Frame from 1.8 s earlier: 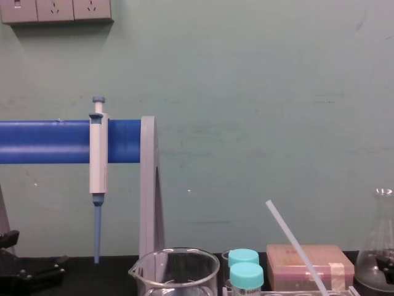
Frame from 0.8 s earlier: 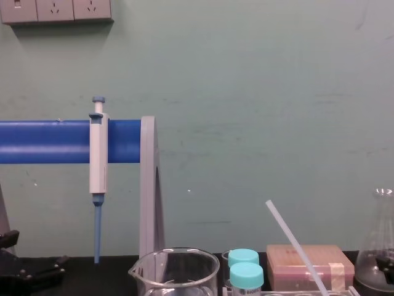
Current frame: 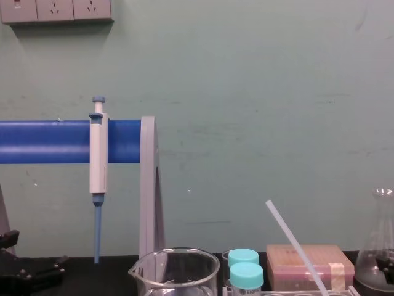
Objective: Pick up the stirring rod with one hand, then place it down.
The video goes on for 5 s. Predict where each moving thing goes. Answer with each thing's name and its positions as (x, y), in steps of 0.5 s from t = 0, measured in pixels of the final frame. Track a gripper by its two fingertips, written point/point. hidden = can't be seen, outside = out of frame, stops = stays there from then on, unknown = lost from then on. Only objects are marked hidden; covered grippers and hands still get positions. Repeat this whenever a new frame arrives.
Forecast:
right gripper: (377, 261)/(393, 222) (377, 261)/(393, 222) (376, 260)/(393, 221) (340, 252)/(372, 213) (307, 246)/(343, 206) (285, 234)/(317, 197) (275, 232)/(305, 201) (270, 242)/(299, 215) (271, 244)/(300, 218) (271, 243)/(299, 218) (277, 239)/(296, 222)

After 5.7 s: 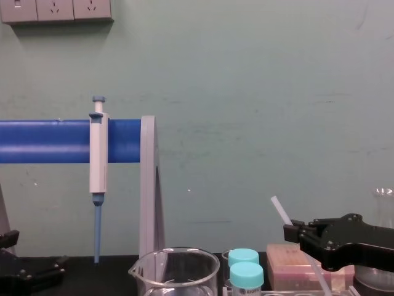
white translucent stirring rod: (317, 272) (319, 255) (318, 212) (324, 184) (338, 176) (346, 171) stops
right gripper: (286, 232)/(292, 227) (290, 214)/(295, 208) (292, 170)/(299, 166) (303, 141)/(311, 137) (320, 132)/(329, 128) (331, 126)/(340, 123) stops

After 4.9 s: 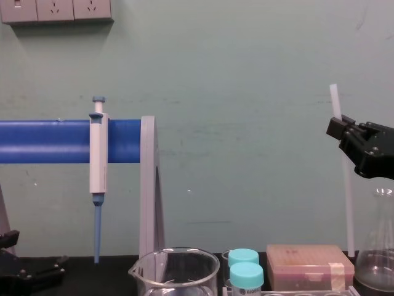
white translucent stirring rod: (345, 170) (345, 170) (345, 170) (345, 170) (341, 174) (334, 181) (328, 193) (326, 205) (327, 219) (327, 235) (327, 252)
right gripper: (330, 126)/(340, 122) (330, 126)/(340, 122) (330, 126)/(340, 122) (330, 126)/(340, 122) (325, 130)/(335, 126) (318, 136)/(328, 132) (312, 147)/(321, 143) (308, 159)/(318, 155) (308, 172)/(317, 169) (307, 189)/(315, 185) (305, 205)/(314, 201)

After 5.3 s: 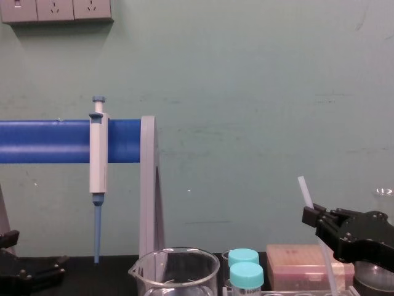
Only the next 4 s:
white translucent stirring rod: (327, 261) (324, 261) (318, 269) (315, 275) stops
right gripper: (305, 215)/(313, 210) (302, 214)/(313, 208) (295, 216)/(316, 205) (289, 219)/(320, 203) (288, 221)/(323, 202) (308, 218)/(350, 201) (328, 215)/(376, 201) (336, 222)/(385, 210) (341, 231)/(389, 222)

